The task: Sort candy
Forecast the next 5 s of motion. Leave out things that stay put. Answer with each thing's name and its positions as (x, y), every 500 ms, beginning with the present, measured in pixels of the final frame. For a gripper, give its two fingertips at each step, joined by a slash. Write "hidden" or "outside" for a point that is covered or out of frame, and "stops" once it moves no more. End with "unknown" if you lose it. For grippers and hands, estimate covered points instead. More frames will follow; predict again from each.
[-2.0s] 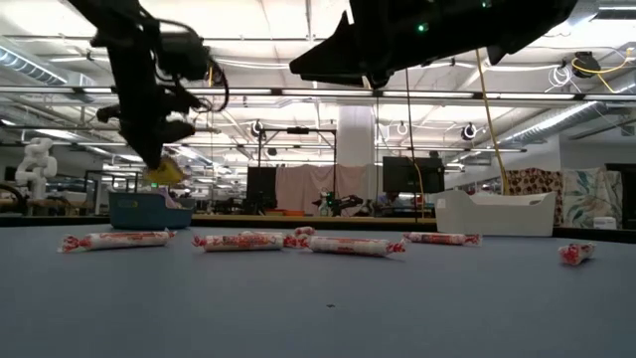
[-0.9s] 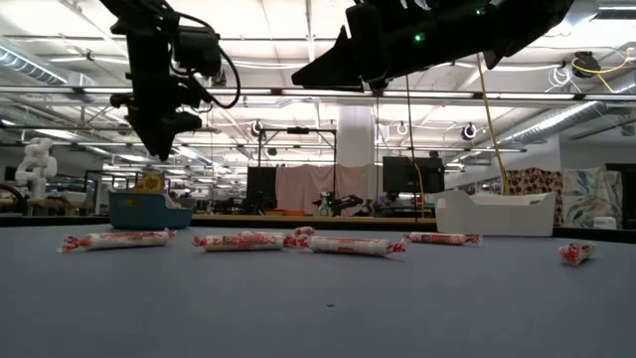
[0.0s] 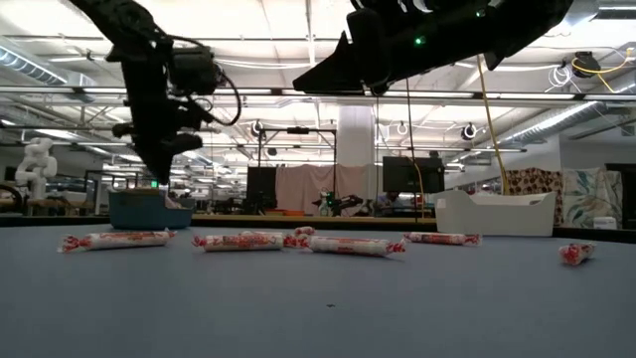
robot's left gripper: (163, 183)/(163, 183) (147, 183)/(147, 184) (158, 205)/(158, 205) (167, 175)/(167, 175) (189, 151)/(189, 151) (129, 83)/(126, 79) outside outside outside outside outside
robot's right gripper: (297, 84)/(306, 88) (297, 86)/(306, 90) (297, 87)/(306, 91) (298, 89)/(307, 93) (303, 103)/(306, 111) (313, 102)/(315, 117) (327, 69)/(326, 94) (333, 54)/(330, 83) (331, 58)/(330, 86) (312, 61)/(312, 96) (203, 177)/(219, 171)

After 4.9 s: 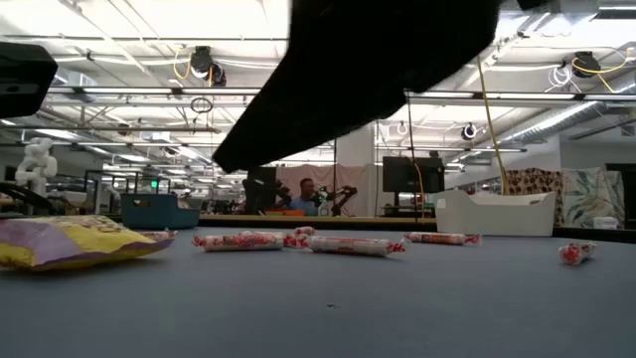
yellow and purple candy bag: (72, 243) (79, 242) (97, 240) (173, 185) (192, 121) (194, 121) (196, 123) (203, 88) (213, 35) (216, 40) (223, 36)
robot's left gripper: outside outside outside (97, 75)/(83, 77) (170, 66)/(150, 68) (187, 118)/(180, 133) (209, 138)/(206, 146) (213, 110)/(211, 115) (221, 38)/(222, 41) (227, 57)/(232, 56) (243, 44)/(249, 37)
robot's right gripper: (227, 153)/(242, 158) (154, 253)/(173, 224) (167, 249)/(168, 247) (216, 163)/(216, 163) (228, 109)/(228, 109) (230, 112)/(230, 112) (233, 117)/(233, 117) (298, 133)/(300, 130) (352, 188)/(352, 176) (390, 118)/(392, 117) (378, 96)/(379, 102)

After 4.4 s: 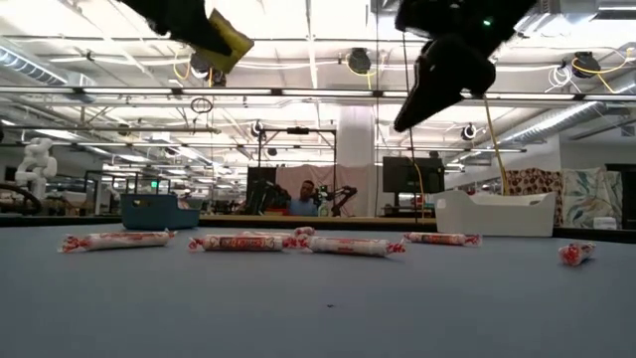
yellow and purple candy bag: (215, 41) (222, 37) (229, 32) (236, 28) (240, 25) (242, 24) (213, 76) (192, 136) (174, 167) (157, 190) (158, 195)
robot's left gripper: (227, 51)/(230, 52) (243, 45)/(249, 38) (247, 38)/(252, 30) (248, 38)/(253, 30) (249, 34)/(252, 33) (249, 33)/(250, 38) (218, 78)/(222, 81) (188, 143)/(191, 147) (169, 176)/(169, 182) (161, 168)/(163, 183) (162, 153)/(167, 161)
robot's right gripper: (398, 130)/(398, 126) (381, 103)/(383, 108) (378, 95)/(378, 102) (376, 87)/(377, 95) (377, 92)/(378, 100) (378, 93)/(378, 100) (377, 95)/(377, 99) (371, 97)/(372, 98) (371, 107)/(373, 108) stops

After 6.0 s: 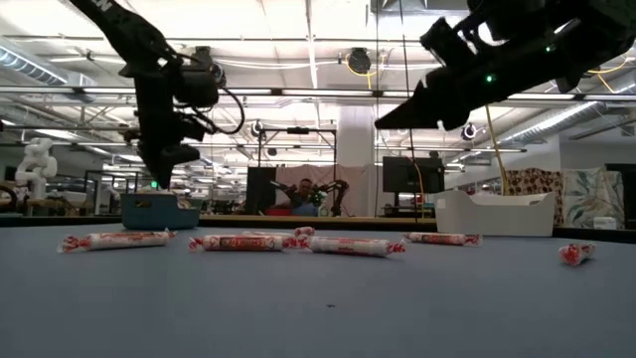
red and white candy roll: (442, 239) (442, 239) (442, 239) (442, 239) (441, 239) (439, 239) (421, 209) (382, 134) (471, 14) hidden hidden
robot's left gripper: (163, 187)/(163, 187) (175, 162)/(182, 165) (234, 136)/(238, 133) (261, 92)/(261, 82) (297, 94)/(295, 83) (309, 92)/(309, 81) (311, 86)/(311, 74) (316, 74)/(316, 63) (317, 67)/(318, 57) (314, 76)/(315, 64) (312, 70)/(312, 57)
robot's right gripper: (375, 122)/(379, 121) (380, 144)/(386, 146) (410, 166)/(414, 172) (449, 211)/(450, 212) (451, 227)/(453, 229) (438, 250)/(441, 249) (429, 230)/(430, 231) (382, 140)/(382, 142) (446, 8)/(442, 14) outside outside

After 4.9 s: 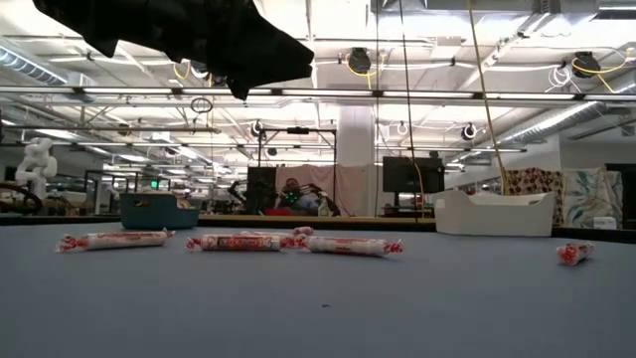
robot's left gripper: (312, 70)/(312, 57) (312, 70)/(312, 57) (312, 69)/(312, 57) (312, 69)/(312, 57) (311, 67)/(311, 54) (311, 66)/(311, 53) (311, 66)/(311, 53) (306, 84)/(305, 72) (301, 95)/(301, 85) (274, 143)/(273, 136) (236, 180)/(232, 174)

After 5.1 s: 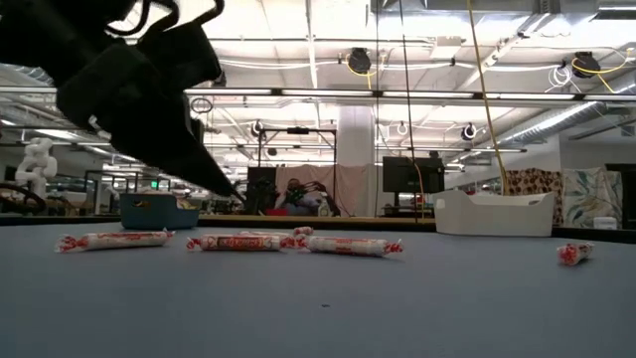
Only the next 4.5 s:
red and white candy roll: (242, 243) (242, 243) (244, 242) (248, 239) (273, 149) (286, 80) hidden hidden hidden hidden
robot's left gripper: (233, 190)/(229, 188) (233, 235)/(232, 236) (233, 258)/(233, 263) (240, 253)/(240, 255) (285, 113)/(284, 112) (287, 73)/(285, 69) outside outside outside outside
robot's right gripper: outside outside outside outside (398, 75)/(399, 82) (327, 87)/(336, 100) (388, 78)/(390, 89) (438, 19)/(428, 42) (446, 19)/(431, 40) (446, 20)/(430, 39)

